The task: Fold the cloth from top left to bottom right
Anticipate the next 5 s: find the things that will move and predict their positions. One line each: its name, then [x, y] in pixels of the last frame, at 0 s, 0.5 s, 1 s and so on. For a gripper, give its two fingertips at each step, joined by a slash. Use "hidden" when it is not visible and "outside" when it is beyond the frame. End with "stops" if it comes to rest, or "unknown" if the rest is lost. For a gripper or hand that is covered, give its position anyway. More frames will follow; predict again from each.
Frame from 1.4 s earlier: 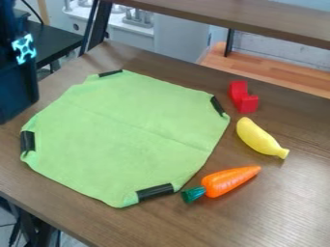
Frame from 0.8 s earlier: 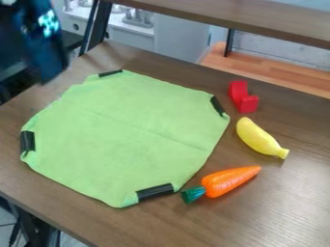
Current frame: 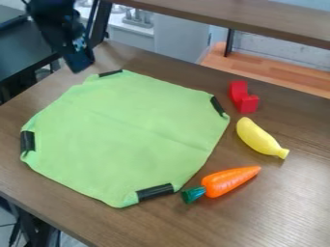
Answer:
black robot gripper: [83, 69]/[65, 49] [97, 64]/[80, 46] [111, 60]/[94, 43] [122, 65]/[105, 48] [133, 71]/[115, 53] [125, 71]/[109, 53] [119, 75]/[104, 57] [119, 80]/[105, 64] [118, 80]/[111, 74] [121, 80]/[117, 77] [125, 72]/[123, 70]

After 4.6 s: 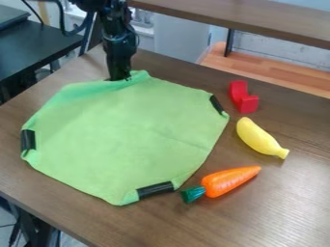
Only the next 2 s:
green cloth with black tape: [124, 134] [125, 134] [125, 144] [126, 151] [127, 157]
black robot gripper: [121, 80]/[119, 77] [127, 78]/[124, 75] [133, 108]/[130, 105] [144, 127]/[141, 124] [159, 150]/[156, 146]

